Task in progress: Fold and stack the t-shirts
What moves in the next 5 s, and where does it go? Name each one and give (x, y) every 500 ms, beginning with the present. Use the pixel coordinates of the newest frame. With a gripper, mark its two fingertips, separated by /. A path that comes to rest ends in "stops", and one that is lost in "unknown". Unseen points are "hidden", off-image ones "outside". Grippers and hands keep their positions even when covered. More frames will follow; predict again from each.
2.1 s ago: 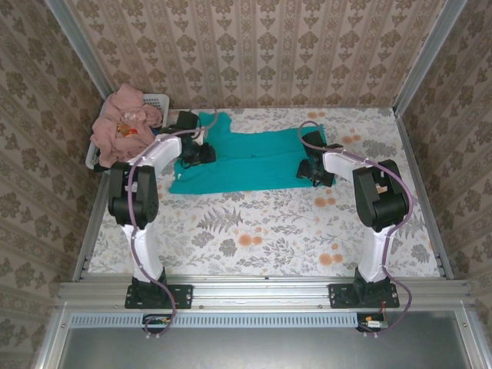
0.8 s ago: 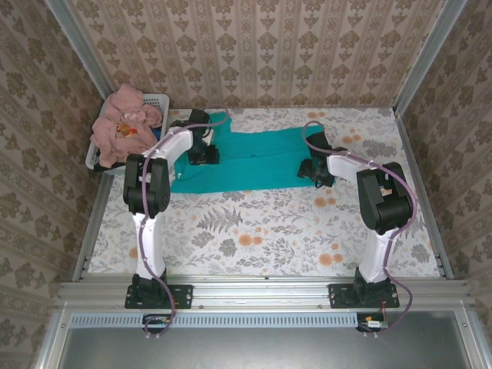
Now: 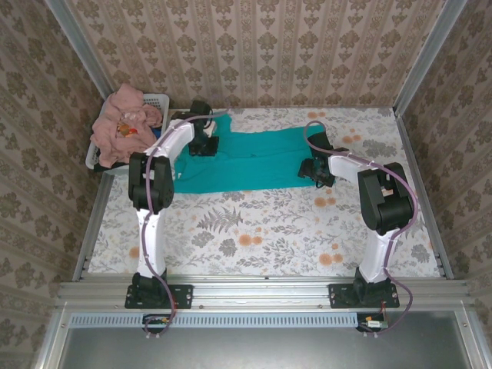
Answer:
robot's left gripper: (211, 155)/(211, 155) (211, 142)/(216, 143) (190, 146)/(200, 146) (191, 146)/(202, 145) (193, 143)/(203, 142) (196, 140)/(197, 140) (186, 143)/(187, 143) (174, 174)/(175, 174) (183, 180)/(184, 180) (186, 156)/(187, 156) (177, 158)/(178, 159)
robot's right gripper: (305, 174)/(323, 180) (308, 174)/(326, 180) (316, 153)/(331, 158) (308, 144)/(322, 148) (310, 142)/(321, 146) (316, 146)/(316, 146) (325, 152)/(325, 152) (327, 180)/(327, 180) (330, 180)/(330, 181) (326, 174)/(327, 174) (327, 177)/(327, 177)

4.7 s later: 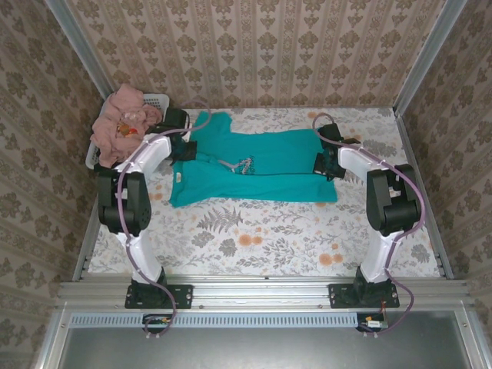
robot's left gripper: (187, 155)/(188, 155) (170, 174)/(170, 174) (176, 182)/(176, 182) (186, 154)/(186, 154) (181, 155)/(186, 157) (167, 173)/(184, 174) (178, 194)/(181, 194) (176, 185)/(177, 185) (161, 192)/(168, 191) (184, 198)/(189, 197) (185, 169)/(185, 169)
robot's right gripper: (326, 172)/(327, 172) (322, 183)/(323, 184) (325, 191)/(325, 191) (323, 178)/(323, 178) (320, 167)/(321, 168) (313, 176)/(325, 177) (304, 194)/(316, 195) (310, 193)/(318, 194) (318, 194)/(327, 195) stops

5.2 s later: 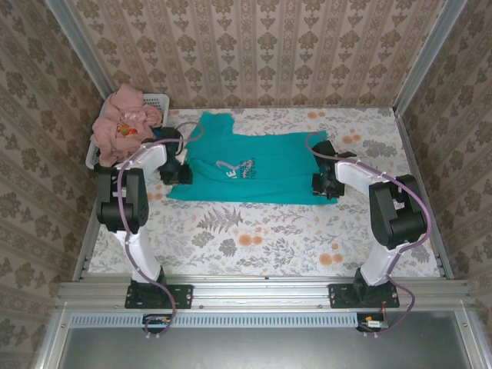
robot's left gripper: (178, 183)/(187, 183) (179, 196)/(181, 196) (170, 198)/(170, 198) (161, 208)/(170, 205) (191, 181)/(199, 181) (189, 171)/(199, 171) (185, 204)/(196, 203) (182, 179)/(196, 178) (195, 124)/(207, 122) (198, 126)/(208, 121) (204, 124)/(205, 123)
robot's right gripper: (319, 193)/(329, 194) (320, 194)/(330, 195) (322, 194)/(331, 195) (323, 194)/(333, 195) (314, 175)/(323, 176) (312, 181)/(323, 182) (318, 194)/(330, 197) (322, 178)/(341, 183) (313, 136)/(330, 139) (314, 133)/(328, 139) (317, 137)/(322, 139)

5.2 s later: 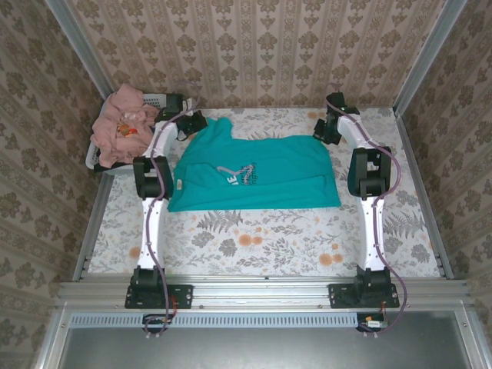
teal t-shirt: (251, 171) (252, 169) (253, 170) (255, 174) (257, 177) (258, 179) (259, 180) (260, 179) (260, 179) (257, 182) (256, 184)
robot's left gripper: (206, 124)/(206, 124) (196, 108)/(196, 108) (191, 136)/(192, 136) (187, 127)/(188, 127) (187, 174)/(187, 174) (188, 180)/(188, 180) (187, 179)/(188, 179) (183, 144)/(184, 143) (182, 167)/(183, 167) (175, 179)/(176, 179) (177, 192)/(178, 192)
robot's right gripper: (318, 139)/(320, 140) (323, 129)/(325, 130) (326, 151)/(328, 152) (324, 126)/(328, 127) (325, 161)/(332, 164) (320, 134)/(329, 139) (315, 141)/(321, 145) (319, 131)/(319, 131) (324, 139)/(325, 140) (335, 150)/(336, 150) (332, 161)/(336, 164)

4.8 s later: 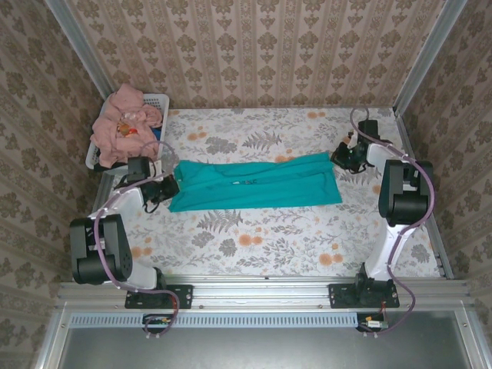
teal t-shirt: (256, 184) (256, 184) (257, 184) (258, 184) (259, 184) (263, 183) (267, 183) stops
robot's left gripper: (176, 188)/(177, 188) (177, 192)/(178, 192) (178, 193)/(178, 192) (190, 189)/(193, 189) (191, 179)/(200, 178) (211, 166)/(218, 165) (227, 178)/(228, 179) (218, 164)/(229, 167) (222, 169)/(223, 169) (224, 174)/(226, 174) (218, 156)/(220, 156)
robot's right gripper: (332, 160)/(333, 161) (330, 157)/(336, 160) (314, 163)/(320, 165) (310, 157)/(318, 160) (319, 154)/(327, 158) (311, 159)/(325, 165) (313, 167)/(327, 173) (313, 168)/(328, 174) stops

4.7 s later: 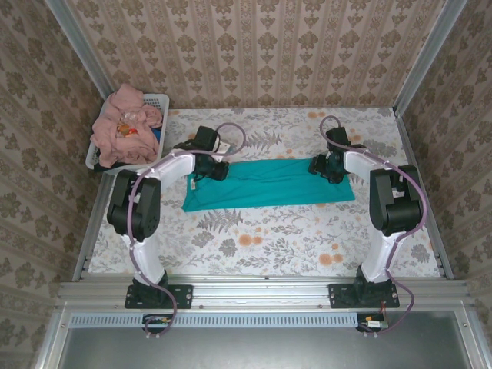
robot's left gripper: (222, 173)/(224, 174) (220, 155)/(224, 157) (223, 161)/(223, 161) (231, 191)/(233, 192) (225, 194)/(232, 197) (211, 194)/(217, 195) (205, 180)/(213, 180) (217, 164)/(222, 163) (227, 143)/(230, 142) (202, 146)/(209, 145) (206, 193)/(211, 191)
robot's right gripper: (313, 171)/(327, 177) (313, 171)/(327, 177) (313, 171)/(327, 177) (312, 172)/(327, 178) (313, 171)/(328, 177) (312, 163)/(327, 169) (317, 160)/(333, 167) (311, 172)/(327, 177) (307, 200)/(327, 204) (306, 165)/(325, 168) (309, 172)/(327, 175)

